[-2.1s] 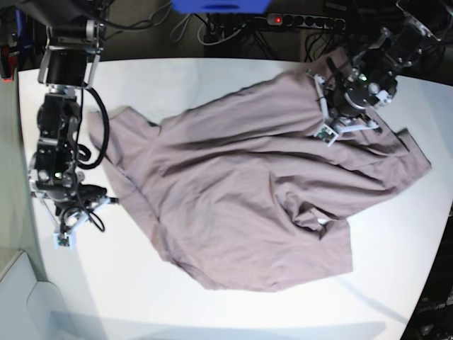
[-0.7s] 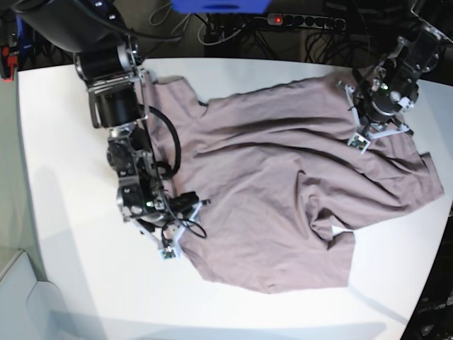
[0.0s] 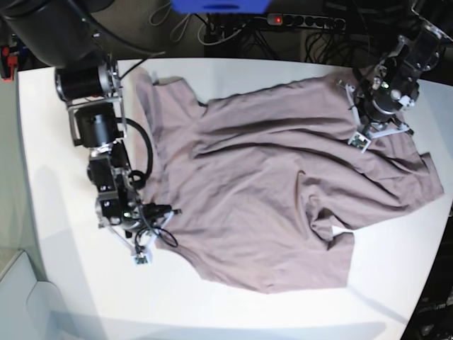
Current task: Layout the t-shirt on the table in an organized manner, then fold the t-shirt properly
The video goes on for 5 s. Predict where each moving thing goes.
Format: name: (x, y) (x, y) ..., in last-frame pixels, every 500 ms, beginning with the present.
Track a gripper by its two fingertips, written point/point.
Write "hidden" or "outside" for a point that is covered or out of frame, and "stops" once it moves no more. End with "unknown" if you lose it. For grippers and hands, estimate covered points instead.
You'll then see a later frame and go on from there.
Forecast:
mauve t-shirt: (273, 177) (260, 191) (235, 186) (237, 184) (237, 183) (236, 182) (236, 180) (234, 177) (230, 171) (231, 170) (235, 170)
robot's left gripper: (361, 118)/(361, 118) (367, 117)/(367, 117) (353, 106)/(353, 106) (381, 134)/(381, 134) (342, 112)/(342, 112) (362, 120)/(362, 120) (352, 120)/(352, 120) (356, 94)/(356, 94) (354, 91)/(354, 91) (376, 91)/(376, 91) (389, 83)/(389, 83)
robot's right gripper: (154, 230)/(153, 230) (105, 235)/(104, 235) (75, 212)/(74, 211) (83, 216)/(81, 216) (88, 215)/(72, 214) (98, 173)/(77, 171) (115, 139)/(114, 139) (102, 133)/(101, 133) (73, 132)/(72, 132) (79, 148)/(78, 148) (97, 165)/(96, 165)

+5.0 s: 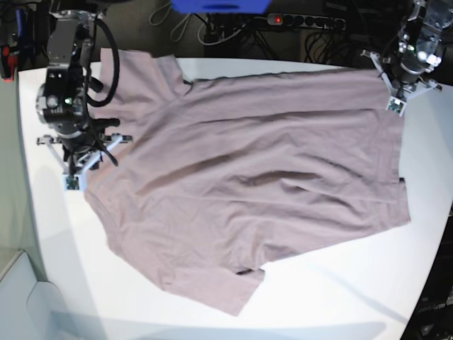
mauve t-shirt: (235, 170) (241, 167) (246, 165) (247, 163) (239, 163) stops
robot's left gripper: (389, 83)/(389, 83) (412, 79)/(412, 79) (391, 102)/(391, 102) (394, 94)/(394, 93) (394, 92)/(394, 92) (387, 102)/(387, 102) (408, 184)/(408, 184) (395, 224)/(395, 224) (376, 215)/(376, 215) (383, 235)/(383, 235) (411, 224)/(411, 224)
robot's right gripper: (97, 165)/(96, 165) (119, 194)/(118, 194) (133, 225)/(132, 225) (138, 231)/(137, 231) (95, 217)/(95, 217) (101, 232)/(100, 231) (107, 181)/(106, 181) (88, 161)/(88, 161) (87, 158)/(86, 158) (87, 153)/(86, 153) (85, 161)/(84, 161)

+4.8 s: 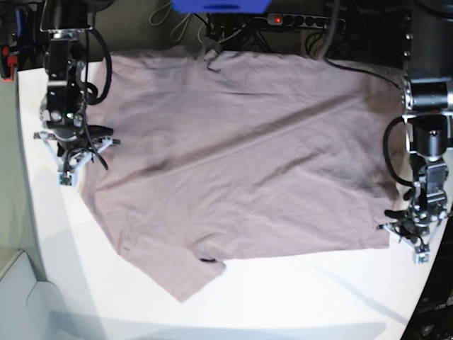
mauve t-shirt: (239, 160) (239, 160) (240, 160) (246, 160) (252, 160) (248, 160) (241, 160) (240, 160) (237, 163) stops
robot's left gripper: (401, 236)/(401, 236) (401, 180)/(401, 180) (407, 137)/(407, 137) (416, 129)/(416, 129) (421, 153)/(421, 153) (422, 141)/(422, 141) (404, 123)/(403, 123) (393, 90)/(393, 90) (390, 147)/(390, 147) (380, 157)/(380, 157) (403, 143)/(403, 143)
robot's right gripper: (85, 159)/(85, 159) (85, 166)/(84, 166) (85, 165)/(84, 165) (93, 162)/(92, 162) (128, 198)/(127, 198) (125, 217)/(124, 217) (98, 243)/(97, 243) (97, 230)/(96, 230) (110, 161)/(109, 161) (119, 128)/(118, 129) (107, 174)/(106, 174)

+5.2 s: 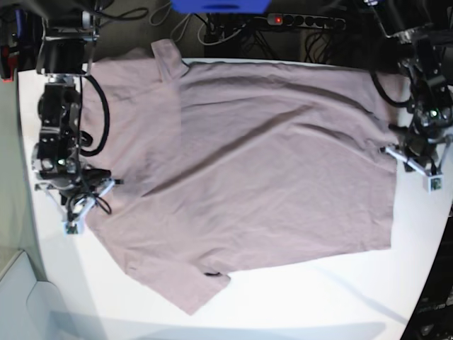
mauve t-shirt: (234, 167) (236, 168) (238, 170) (240, 170) (245, 170) (250, 171) (236, 176) (217, 181) (216, 181) (225, 180) (239, 179)
robot's left gripper: (407, 166)/(406, 166) (376, 196)/(376, 196) (379, 220)/(379, 220) (366, 230)/(366, 230) (378, 136)/(378, 136) (382, 122)/(382, 122) (380, 135)/(380, 135) (369, 164)/(369, 164) (367, 208)/(366, 208) (378, 209)/(378, 209) (376, 221)/(376, 221)
robot's right gripper: (94, 200)/(93, 200) (95, 166)/(94, 166) (74, 140)/(73, 140) (103, 150)/(102, 150) (112, 182)/(111, 182) (126, 220)/(125, 220) (103, 221)/(102, 221) (81, 239)/(81, 239) (104, 192)/(103, 192) (102, 148)/(101, 148) (111, 129)/(110, 129)

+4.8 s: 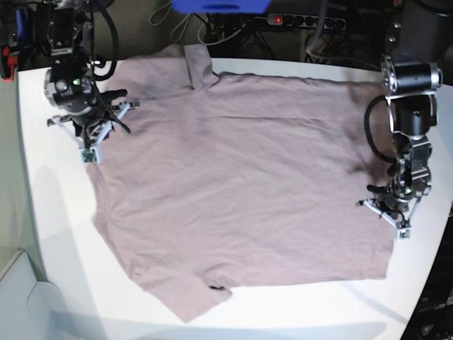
robot's left gripper: (380, 213)/(380, 213) (384, 232)/(384, 232) (412, 150)/(412, 150) (442, 92)/(415, 91) (436, 90)/(412, 93) (427, 100)/(403, 102) (415, 101)/(414, 101) (415, 100)/(414, 100) (415, 100)/(414, 100) (415, 100)/(414, 100) (426, 121)/(425, 121)
robot's right gripper: (107, 136)/(106, 136) (104, 132)/(103, 132) (101, 111)/(100, 111) (107, 95)/(88, 97) (107, 92)/(88, 94) (107, 91)/(88, 93) (111, 83)/(91, 85) (139, 74)/(119, 76) (142, 73)/(122, 74) (133, 73)/(132, 74) (129, 113)/(127, 113)

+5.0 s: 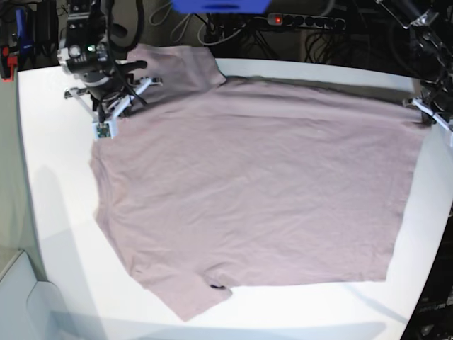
mauve t-shirt: (245, 181) (243, 203) (243, 210) (244, 215) stops
robot's left gripper: (426, 121)/(425, 121) (427, 147)/(426, 147) (420, 165)/(419, 166) (410, 178)/(409, 178) (413, 188)/(412, 188) (418, 199)/(417, 199) (418, 198)/(417, 198) (430, 188)/(406, 194) (428, 166)/(404, 171) (426, 161)/(404, 169) (415, 168)/(394, 174)
robot's right gripper: (129, 113)/(127, 113) (123, 151)/(122, 151) (122, 173)/(121, 173) (123, 191)/(122, 191) (126, 202)/(124, 202) (143, 204)/(142, 204) (144, 197)/(142, 197) (142, 196)/(126, 197) (128, 168)/(112, 169) (122, 154)/(104, 156) (113, 151)/(95, 154)

